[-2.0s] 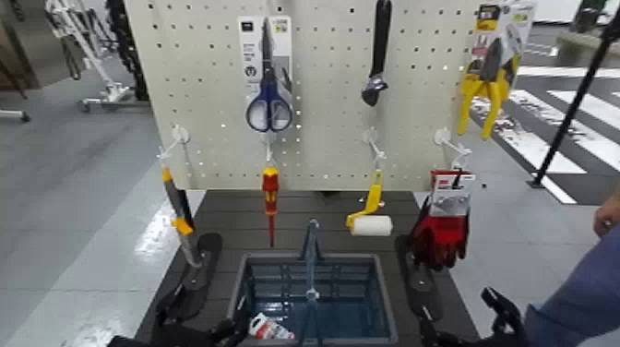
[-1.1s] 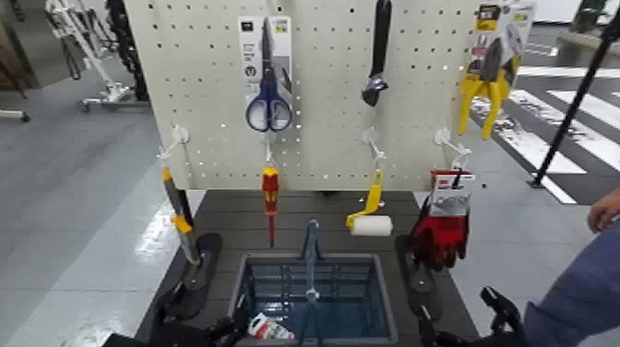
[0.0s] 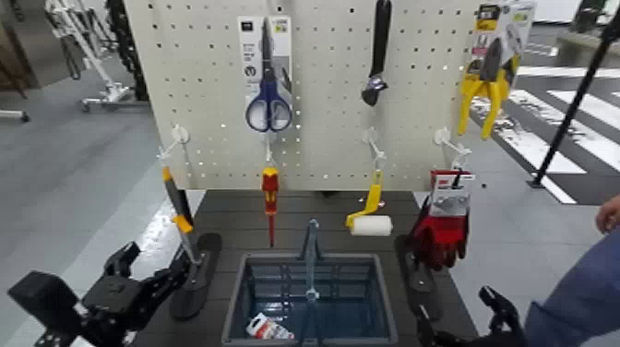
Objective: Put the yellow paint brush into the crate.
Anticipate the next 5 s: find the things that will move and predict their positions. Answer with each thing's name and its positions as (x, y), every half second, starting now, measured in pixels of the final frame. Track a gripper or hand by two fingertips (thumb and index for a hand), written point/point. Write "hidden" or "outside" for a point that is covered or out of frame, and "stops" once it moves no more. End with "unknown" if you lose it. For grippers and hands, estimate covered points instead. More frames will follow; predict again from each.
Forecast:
yellow and gray paint brush: (181, 219) (180, 220) (180, 219) (180, 219) (181, 219) (182, 219) (184, 220) (183, 215) (180, 206) (177, 198) (181, 183)
human hand: (606, 231)/(601, 230) (607, 230)/(600, 229) (592, 228)/(585, 228) (568, 226)/(559, 228) outside outside outside outside outside outside outside
robot's left gripper: (138, 250)/(185, 258) (111, 225)/(154, 234) (105, 211)/(140, 221) (118, 201)/(145, 214) (147, 193)/(165, 208) (163, 193)/(178, 208) (183, 192)/(193, 202) (190, 192)/(192, 195) (192, 187)/(194, 190) (186, 168)/(188, 172) (193, 152)/(194, 154)
robot's right gripper: (422, 316)/(484, 295) (419, 315)/(481, 294) (415, 312)/(476, 292) (410, 310)/(469, 289) (406, 309)/(465, 287) (403, 309)/(462, 287) (401, 308)/(458, 286) (402, 308)/(459, 286) (404, 309)/(462, 287) (411, 311)/(470, 290) (412, 311)/(471, 290)

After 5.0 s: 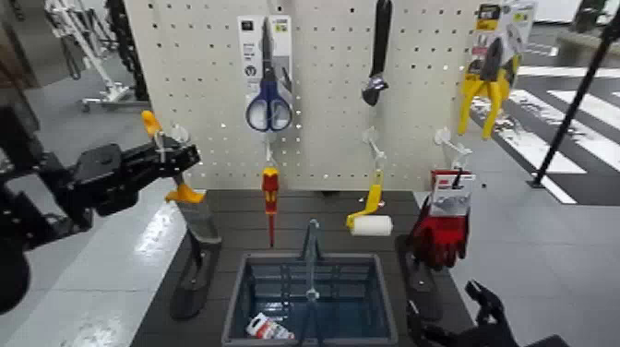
yellow and gray paint brush: (181, 183) (194, 175) (203, 173) (221, 181) (238, 201) (251, 222) (251, 249) (254, 275) (257, 302) (258, 307) (258, 307)
robot's left gripper: (193, 152)/(194, 154) (206, 145)/(207, 146) (217, 142)/(217, 142) (234, 148)/(234, 149) (260, 169)/(260, 170) (260, 189)/(260, 190) (259, 215)/(259, 216) (269, 243)/(270, 244) (267, 245)/(273, 257) (257, 242)/(265, 263) (242, 252)/(268, 278)

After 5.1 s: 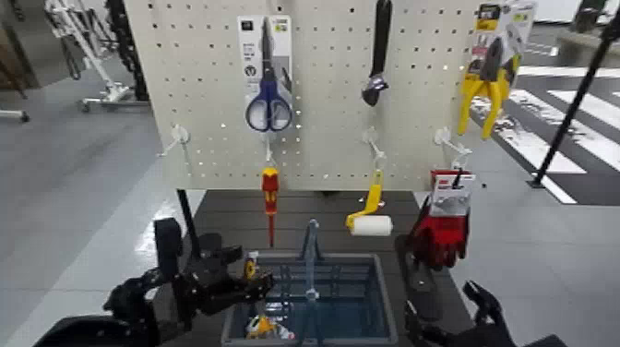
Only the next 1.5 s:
robot's left gripper: (240, 255)/(270, 281) (228, 280)/(278, 299) (208, 303)/(268, 313) (207, 311)/(268, 321)
robot's right gripper: (410, 312)/(468, 290) (414, 318)/(471, 295) (422, 319)/(481, 298) (427, 321)/(486, 299)

